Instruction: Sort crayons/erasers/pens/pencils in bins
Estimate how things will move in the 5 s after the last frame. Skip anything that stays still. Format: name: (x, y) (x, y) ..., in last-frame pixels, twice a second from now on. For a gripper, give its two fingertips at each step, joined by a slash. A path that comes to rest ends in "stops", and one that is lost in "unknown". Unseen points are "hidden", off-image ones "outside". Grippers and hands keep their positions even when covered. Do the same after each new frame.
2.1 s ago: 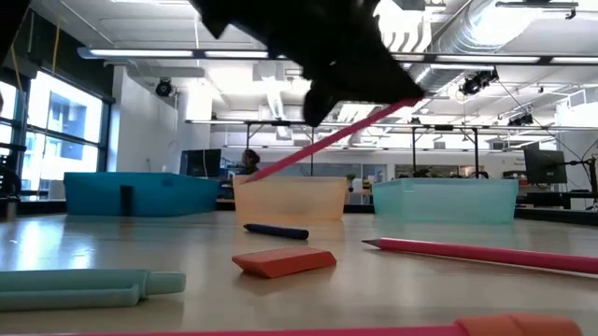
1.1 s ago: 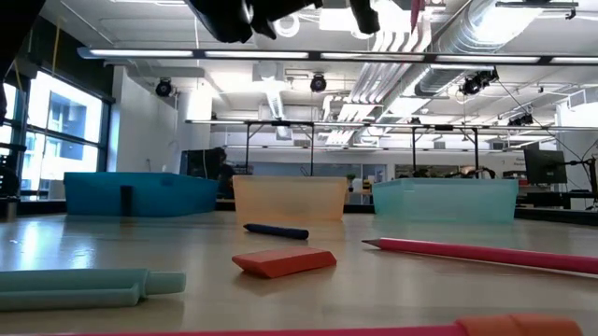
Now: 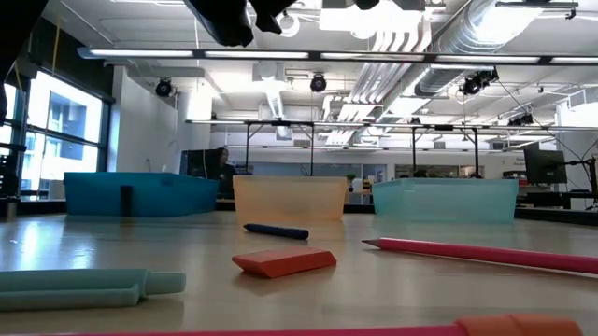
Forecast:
pink pencil with eraser cap: hidden hidden hidden (435, 7) (444, 42) (445, 70) (432, 90) hidden hidden hidden hidden
robot's left gripper: outside outside outside outside (388, 21)/(385, 11) (382, 69)/(383, 65) (358, 99)/(359, 98) (327, 60)/(329, 59) (289, 75)/(291, 74) (272, 95)/(273, 94) (239, 136)/(240, 136)
robot's right gripper: outside outside outside outside (428, 18)/(428, 18) (432, 63)/(433, 63) (422, 89)/(423, 89) (409, 126)/(409, 126) (421, 165)/(421, 165) (420, 187)/(420, 187) (419, 190)/(424, 190)

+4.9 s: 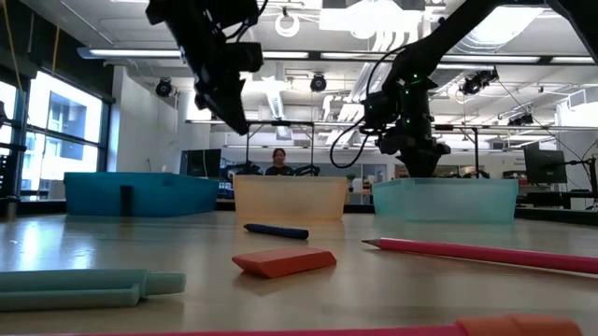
dark blue crayon: (277, 231) (277, 231) (277, 231) (277, 231) (277, 231) (277, 231) (276, 231) (275, 231) (276, 230) (283, 217) (306, 169)
robot's left gripper: (245, 133)/(246, 133) (216, 141)/(217, 141) (236, 122)/(236, 121) (269, 97)/(261, 94) (284, 115)/(270, 114) (278, 192)/(262, 195) (270, 222)/(253, 227) (263, 247)/(254, 251) (260, 249)/(259, 250) (270, 221)/(270, 221) (305, 160)/(305, 160)
robot's right gripper: (419, 190)/(422, 190) (420, 170)/(427, 171) (404, 131)/(413, 133) (403, 118)/(413, 121) (406, 116)/(417, 118) (403, 113)/(414, 115) (403, 112)/(414, 114) (403, 112)/(415, 114) (404, 110)/(416, 112) (411, 92)/(423, 96) (420, 54)/(431, 61)

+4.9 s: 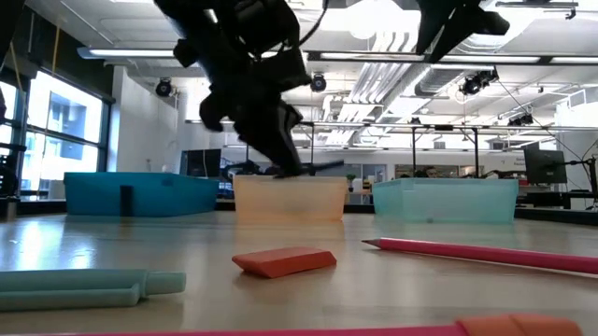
dark blue crayon: (308, 170) (298, 167) (294, 167) (300, 189) (308, 211) stops
robot's left gripper: (300, 174)/(299, 174) (305, 129)/(305, 129) (291, 167)/(291, 167) (290, 186)/(290, 186) (284, 179)/(290, 178) (287, 101)/(290, 97) (258, 78)/(259, 70) (244, 63)/(244, 54) (234, 39)/(233, 30) (233, 40)/(233, 31) (222, 55)/(222, 46)
robot's right gripper: (419, 57)/(431, 64) (421, 53)/(431, 60) (420, 53)/(430, 60) (420, 52)/(431, 59) (417, 40)/(429, 49) (386, 18)/(395, 30) outside (419, 30)/(422, 42) (545, 53)/(535, 76) outside outside

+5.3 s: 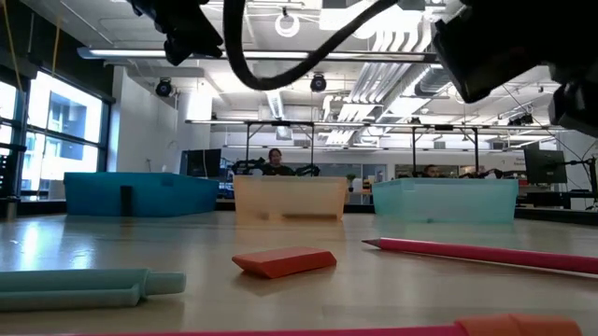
pink pencil with eraser cap: (495, 255) (495, 255) (493, 251) (489, 242) (485, 232) (444, 160) (380, 107) (384, 93) (427, 109) (435, 155) (430, 180)
robot's left gripper: (221, 54)/(222, 45) (222, 51)/(221, 41) (222, 51)/(221, 41) (211, 61)/(211, 51) (200, 69)/(199, 60) (200, 69)/(199, 59) (200, 69)/(199, 59) (201, 68)/(200, 59) (209, 68)/(209, 58) (226, 92)/(232, 79) (263, 87)/(272, 69)
robot's right gripper: outside outside outside outside outside (595, 171)/(595, 171) (441, 113)/(441, 113) (438, 102)/(438, 102) (458, 124)/(458, 124) (467, 166)/(467, 166) (463, 189)/(463, 189)

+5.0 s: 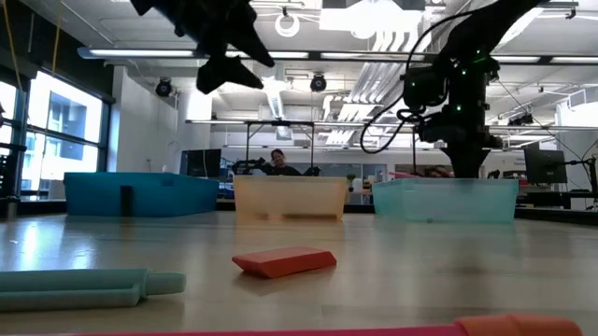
robot's left gripper: (263, 87)/(272, 69) (285, 42)/(292, 17) (276, 34)/(285, 10) (255, 26)/outside (198, 50)/(206, 31) (172, 86)/(179, 75) (153, 110)/(163, 105) (157, 121)/(170, 119) (147, 123)/(153, 123) (139, 123)/(143, 125) (148, 124)/(152, 125)
robot's right gripper: (463, 189)/(463, 189) (464, 197)/(466, 197) (448, 184)/(454, 184) (433, 146)/(441, 148) (428, 113)/(439, 117) (440, 79)/(453, 88) outside/(426, 13) outside outside (488, 46)/(504, 61) (512, 15)/(571, 58)

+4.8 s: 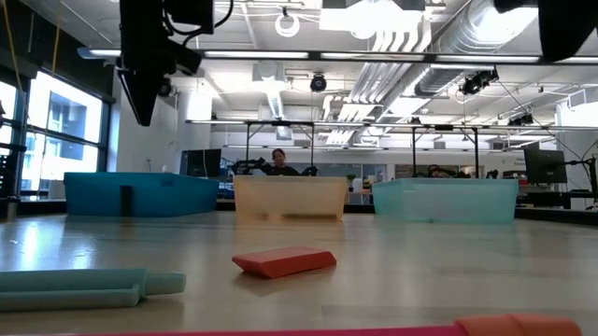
robot's left gripper: (142, 123)/(146, 125) (149, 124)/(153, 125) (149, 124)/(153, 125) (149, 124)/(153, 125) (149, 124)/(153, 125) (150, 124)/(153, 125) (150, 124)/(153, 125) (150, 124)/(153, 125) (149, 125)/(150, 125) (157, 124)/(152, 117) (197, 109)/(188, 97)
robot's right gripper: (509, 20)/(555, 60) outside outside outside outside outside outside outside outside (567, 132)/outside outside

